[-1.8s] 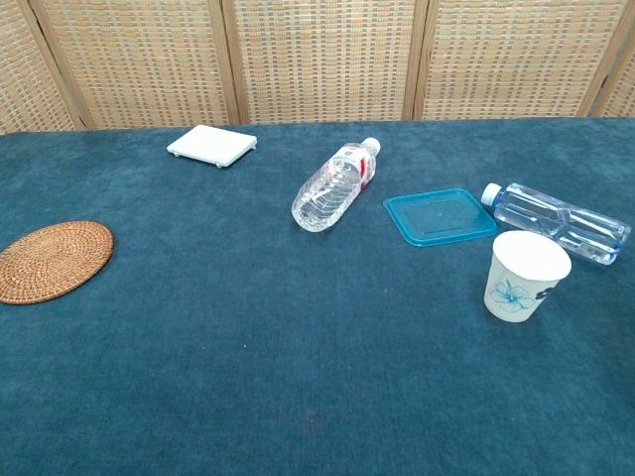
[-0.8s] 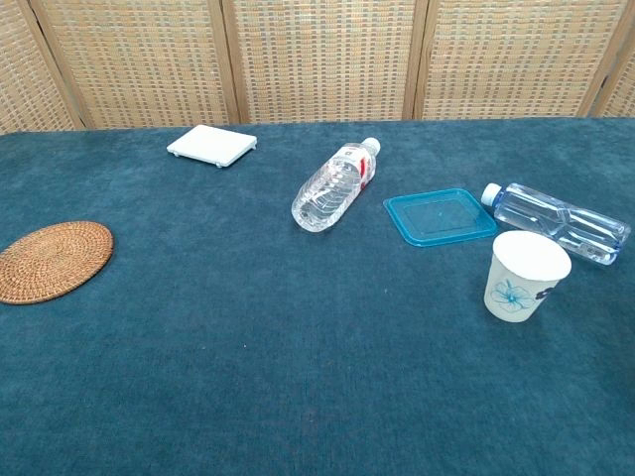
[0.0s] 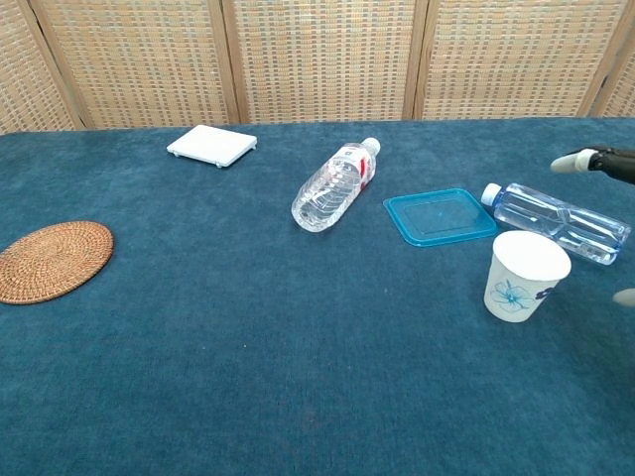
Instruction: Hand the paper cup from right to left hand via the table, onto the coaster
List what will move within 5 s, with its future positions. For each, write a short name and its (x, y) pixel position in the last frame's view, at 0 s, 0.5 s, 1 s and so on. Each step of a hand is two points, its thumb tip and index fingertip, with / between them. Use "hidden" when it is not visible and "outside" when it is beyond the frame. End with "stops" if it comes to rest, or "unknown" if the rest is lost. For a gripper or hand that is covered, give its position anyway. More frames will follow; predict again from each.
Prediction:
white paper cup with blue flowers: (525, 275) (525, 275) (526, 276) (528, 279) (490, 253) (398, 227) (290, 230) (253, 237) stops
right robot hand: (615, 297)/(553, 167) (567, 304)/(506, 206) (552, 306)/(502, 229) (538, 308)/(500, 252) (495, 281)/(462, 230) (406, 255)/(373, 203) (300, 257)/(270, 206) (263, 263)/(234, 214) (274, 264)/(233, 197) (390, 238)/(339, 135) (578, 242)/(532, 106)

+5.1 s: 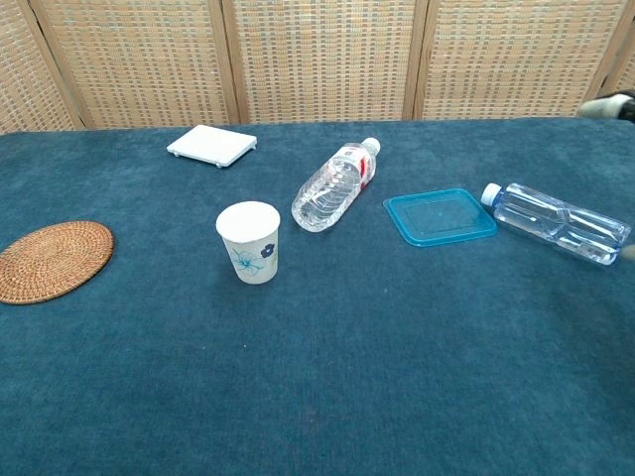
white paper cup with blue flowers: (250, 241) (250, 241) (250, 241) (250, 241) (250, 241) (249, 243) (243, 242) (185, 219) (72, 206) (29, 223) (22, 233)
left robot hand: outside outside (31, 224)/(98, 95) (123, 232)/(198, 132) (179, 256)/(253, 171) (201, 267)/(262, 202) (218, 258)/(256, 211) (163, 232)/(196, 188) (50, 220)/(80, 176) (2, 238)/(32, 191) (0, 250)/(45, 188)

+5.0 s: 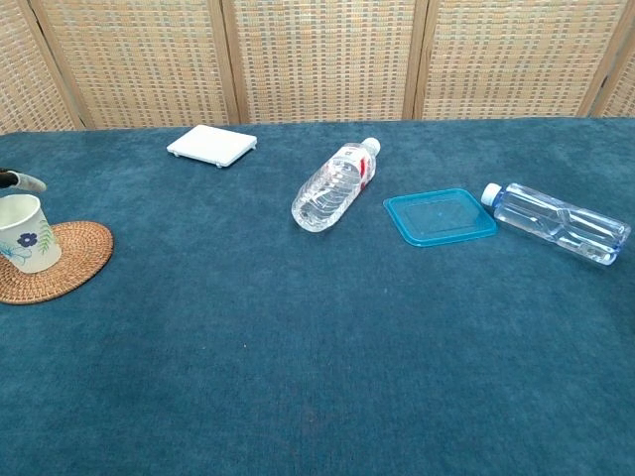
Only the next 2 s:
left robot hand: (0, 250)/(45, 188) (16, 242)/(36, 156) outside outside outside

